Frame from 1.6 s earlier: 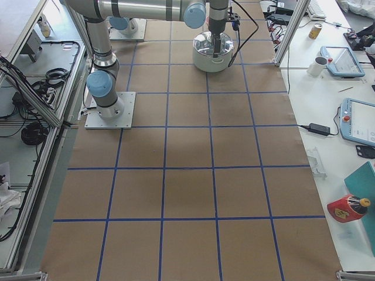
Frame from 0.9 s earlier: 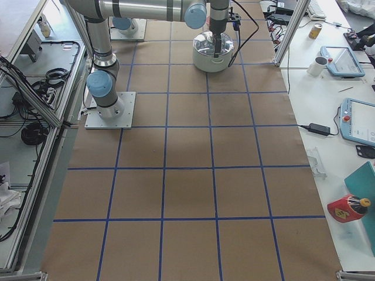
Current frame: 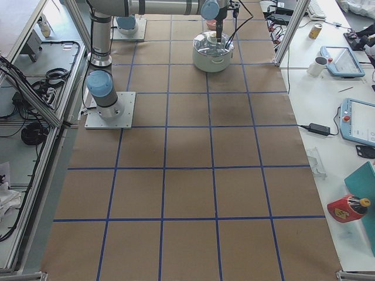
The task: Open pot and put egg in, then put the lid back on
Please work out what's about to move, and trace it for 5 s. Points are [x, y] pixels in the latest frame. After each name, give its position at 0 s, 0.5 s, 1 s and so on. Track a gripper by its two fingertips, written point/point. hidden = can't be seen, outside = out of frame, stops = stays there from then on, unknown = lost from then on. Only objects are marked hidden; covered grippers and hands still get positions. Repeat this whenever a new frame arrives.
glass pot lid: [213, 44] [213, 44] [213, 44] [213, 44] [214, 44] [216, 46] [220, 51] [222, 54] [223, 56] [224, 59] [223, 59]
robot's left gripper: [220, 1]/[220, 8] [221, 6]/[220, 13] [221, 9]/[220, 16] [218, 15]/[218, 22] [217, 19]/[218, 25] [215, 21]/[216, 27] [214, 22]/[215, 28] [214, 24]/[215, 30] stops
robot's right gripper: [220, 32]/[219, 42] [218, 31]/[216, 41] [216, 33]/[215, 42] [215, 35]/[214, 43] [215, 37]/[214, 42] [217, 35]/[217, 41] [222, 39]/[222, 46] [224, 47]/[226, 54] stops

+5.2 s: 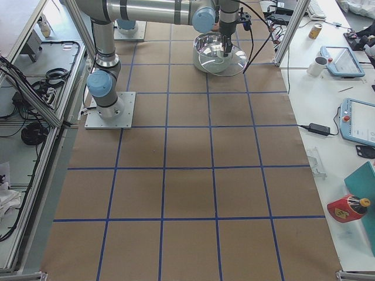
robot's left gripper: [215, 26]/[215, 29] [215, 23]/[216, 26] [217, 13]/[218, 17] [215, 14]/[216, 18] [210, 27]/[211, 31] [211, 38]/[212, 42] [212, 47]/[213, 51] [213, 49]/[214, 53] [212, 51]/[213, 55] [211, 49]/[213, 55] [212, 45]/[214, 52]

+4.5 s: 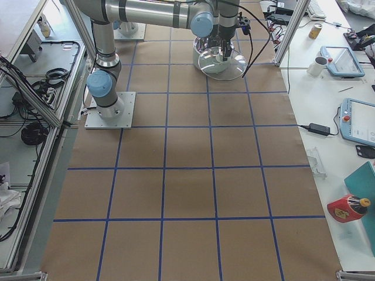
glass pot lid: [222, 64] [222, 62] [223, 60] [221, 54] [218, 45] [216, 44] stops
robot's left gripper: [211, 49]/[213, 55] [212, 45]/[214, 52] [214, 25]/[215, 32] [213, 2]/[214, 8] outside outside stops
robot's right gripper: [223, 54]/[225, 61] [224, 55]/[225, 61] [224, 54]/[226, 60] [224, 44]/[225, 50] [219, 35]/[220, 41] [216, 32]/[216, 38] [214, 33]/[215, 39] [214, 35]/[215, 41] stops

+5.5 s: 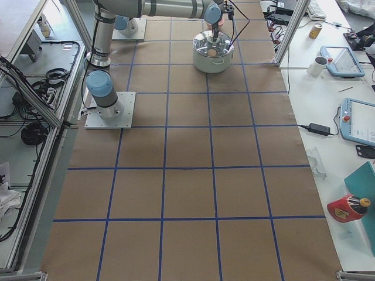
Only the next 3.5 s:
robot's right gripper: [214, 37]/[215, 42] [215, 37]/[215, 42] [215, 35]/[216, 42] [214, 30]/[215, 40] [219, 37]/[217, 47] [222, 41]/[220, 52] stops

